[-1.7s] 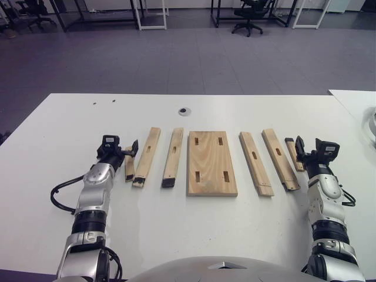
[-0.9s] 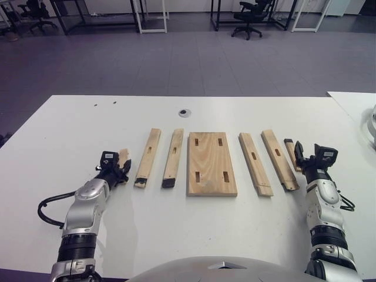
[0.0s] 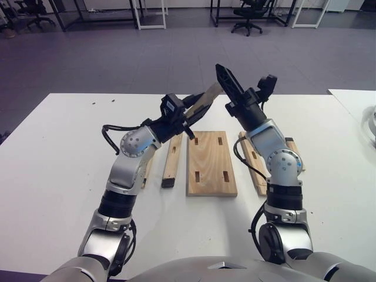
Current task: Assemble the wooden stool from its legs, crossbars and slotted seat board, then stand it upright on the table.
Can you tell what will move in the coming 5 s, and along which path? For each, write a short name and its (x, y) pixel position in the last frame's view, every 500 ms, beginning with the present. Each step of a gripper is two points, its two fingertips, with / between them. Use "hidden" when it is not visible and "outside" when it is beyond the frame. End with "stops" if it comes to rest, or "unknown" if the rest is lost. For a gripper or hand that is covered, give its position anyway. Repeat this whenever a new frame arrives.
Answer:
short wooden crossbar: (203, 101) (224, 115) (246, 129) (265, 142) (267, 145) (263, 145) (263, 145) (265, 144) (263, 133) (247, 114) (231, 115)
plain wooden leg: (256, 164) (256, 164) (256, 164) (256, 164) (257, 164) (257, 164) (258, 164) (260, 164) (256, 153) (231, 129) (215, 128)
left gripper: (205, 92)/(211, 103) (190, 92)/(201, 103) (176, 93)/(190, 103) (162, 94)/(179, 103) (158, 96)/(175, 105) (158, 97)/(175, 106) (159, 98)/(176, 106) (161, 99)/(178, 107) (176, 101)/(190, 106) (205, 104)/(211, 100) (203, 104)/(209, 101)
right gripper: (217, 64)/(222, 70) (238, 85)/(244, 89) (259, 106)/(265, 109) (278, 124)/(285, 127) (276, 126)/(282, 127) (266, 126)/(271, 127) (259, 136)/(268, 135) (256, 150)/(269, 148) (248, 151)/(265, 148) (226, 132)/(242, 125) (213, 135)/(227, 124)

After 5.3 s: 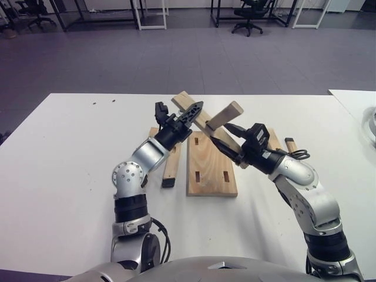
short wooden crossbar: (224, 116) (183, 140) (185, 145) (194, 148) (210, 153) (217, 157) stops
wooden leg with black tip: (173, 157) (173, 158) (171, 158) (170, 156) (170, 156) (170, 155) (174, 145) (189, 99) (210, 72) (225, 96) (268, 162)
slotted wooden seat board: (211, 163) (211, 164) (201, 162) (201, 159) (208, 161) (211, 163) stops
plain wooden leg: (211, 130) (158, 146) (157, 143) (165, 138) (179, 144) (184, 149) stops
left gripper: (199, 105)/(203, 102) (150, 129)/(154, 124) (153, 126)/(158, 122) (165, 120)/(171, 117) (167, 72)/(176, 68) (141, 99)/(163, 103) (163, 144)/(179, 155) (176, 105)/(186, 113) (190, 79)/(199, 94) (186, 94)/(193, 113) (163, 144)/(174, 163)
right gripper: (210, 136)/(224, 124) (235, 173)/(249, 162) (220, 176)/(233, 164) (220, 171)/(234, 159) (239, 156)/(256, 147) (253, 146)/(272, 140) (250, 136)/(268, 130) (246, 77)/(259, 77) (233, 35)/(240, 38) (247, 65)/(254, 68) (292, 140)/(299, 143)

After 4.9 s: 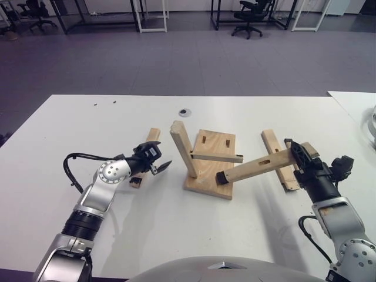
short wooden crossbar: (217, 157) (225, 155) (257, 146) (252, 145) (245, 143) (239, 142) (236, 146) (234, 151) (213, 162) (198, 162) (181, 136)
wooden leg with black tip: (267, 163) (275, 156) (287, 142) (283, 140) (276, 141) (270, 142) (267, 149) (264, 157) (242, 172) (221, 179) (169, 149)
slotted wooden seat board: (211, 164) (217, 162) (238, 154) (236, 152) (233, 152) (230, 151) (232, 155) (233, 158) (221, 168) (217, 174) (208, 168)
plain wooden leg: (184, 149) (194, 148) (228, 143) (225, 140) (218, 137) (211, 133) (209, 134) (207, 135) (186, 143) (179, 142) (186, 116)
left gripper: (161, 142)/(172, 161) (174, 148)/(185, 168) (190, 145)/(202, 165) (197, 137)/(210, 158) (193, 126)/(208, 148) (189, 116)/(206, 137) (169, 105)/(186, 121) (149, 94)/(165, 105) (157, 130)/(168, 147) (173, 160)/(182, 182) (164, 144)/(175, 159)
right gripper: (292, 142)/(298, 145) (294, 131)/(300, 135) (292, 120)/(301, 123) (272, 131)/(289, 130) (263, 131)/(285, 122) (253, 130)/(280, 113) (246, 134)/(270, 123) (240, 138)/(260, 133) (242, 132)/(263, 126) (248, 143)/(265, 128) (245, 170)/(256, 151)

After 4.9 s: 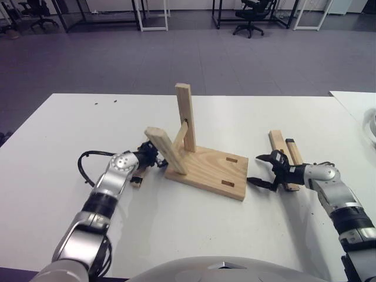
short wooden crossbar: (180, 138) (184, 129) (198, 114) (203, 113) (209, 113) stops
wooden leg with black tip: (167, 150) (177, 143) (182, 122) (203, 116) (225, 110) (232, 108) stops
slotted wooden seat board: (207, 171) (211, 157) (219, 153) (217, 156) (214, 159) stops
plain wooden leg: (186, 118) (186, 110) (209, 100) (201, 105) (192, 109) (188, 111) stops
wooden leg with marked tip: (284, 160) (283, 159) (284, 160) (279, 162) (274, 165) (271, 166) stops
short wooden crossbar with black tip: (295, 155) hidden (295, 155) (295, 155) (295, 155) (296, 155) (301, 147) (275, 96) (224, 39) (210, 50) (169, 89)
left gripper: (164, 145)/(176, 159) (163, 140)/(171, 160) (184, 143)/(193, 157) (180, 138)/(191, 151) (175, 132)/(190, 145) (165, 127)/(182, 136) (156, 99)/(175, 103) (183, 43)/(200, 41) (222, 19)/(231, 14) (207, 37)/(213, 33) (166, 78)/(171, 77)
right gripper: (247, 179)/(256, 157) (240, 136)/(258, 125) (230, 155)/(243, 143) (248, 147)/(266, 139) (266, 139)/(289, 135) (283, 148)/(303, 146) (297, 151)/(311, 151) (274, 106)/(287, 101) (226, 60)/(241, 47) (221, 72)/(237, 57) (229, 100)/(248, 85)

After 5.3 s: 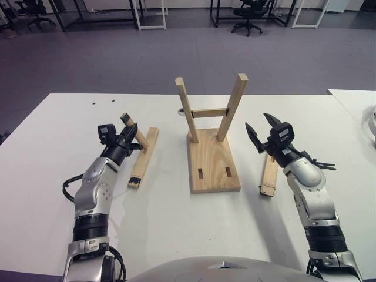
wooden leg with black tape: (144, 157) (142, 157) (142, 157) (142, 157) (142, 157) (141, 157) (140, 157) (139, 157) (142, 100) (168, 68) (210, 86)
short wooden crossbar with black tip: (135, 131) (130, 136) (131, 136) (132, 135) (133, 134) (134, 135) (134, 136) (135, 137) (117, 80) (135, 47) (185, 69)
left gripper: (132, 124)/(137, 123) (127, 130)/(132, 128) (128, 129)/(133, 128) (129, 129)/(134, 127) (130, 129)/(136, 127) (130, 137)/(139, 138) (130, 146)/(143, 148) (130, 155)/(147, 159) (131, 107)/(145, 110) (152, 79)/(167, 86) (184, 89)/(198, 102)
right gripper: (246, 122)/(264, 113) (243, 127)/(260, 119) (242, 129)/(259, 120) (240, 131)/(257, 121) (239, 133)/(256, 123) (238, 134)/(255, 124) (237, 135)/(254, 125) (236, 136)/(253, 126) (235, 81)/(250, 77) (225, 39)/(237, 41) (221, 45)/(229, 49)

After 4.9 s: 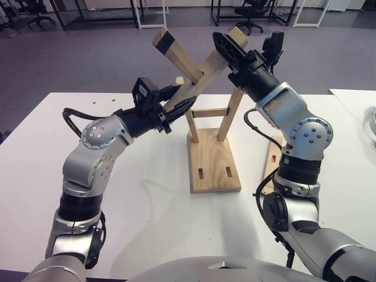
wooden leg with black tape: (203, 76) (240, 126) (266, 149) (269, 145) (272, 142) (277, 139) (279, 138) (276, 137) (269, 137) (263, 137) (260, 136)
slotted wooden seat board: (213, 160) (213, 160) (213, 160) (215, 160) (218, 160) stops
short wooden crossbar with black tip: (178, 56) (215, 123) (240, 144) (242, 143) (244, 143) (248, 140) (251, 141) (249, 140) (242, 144) (234, 148) (231, 150)
left gripper: (183, 85)/(197, 97) (189, 106)/(203, 123) (166, 107)/(192, 128) (166, 109)/(192, 129) (166, 110)/(192, 129) (167, 111)/(192, 130) (169, 113)/(195, 132) (171, 114)/(196, 133) (173, 115)/(197, 134) (174, 115)/(198, 135) (175, 116)/(200, 135)
right gripper: (213, 32)/(221, 36) (254, 98)/(261, 101) (282, 124)/(288, 127) (282, 118)/(289, 121) (282, 112)/(289, 115) (288, 109)/(295, 111) (288, 108)/(296, 111) (286, 107)/(293, 110) (275, 108)/(283, 110) (263, 109)/(272, 110) (257, 108)/(266, 109)

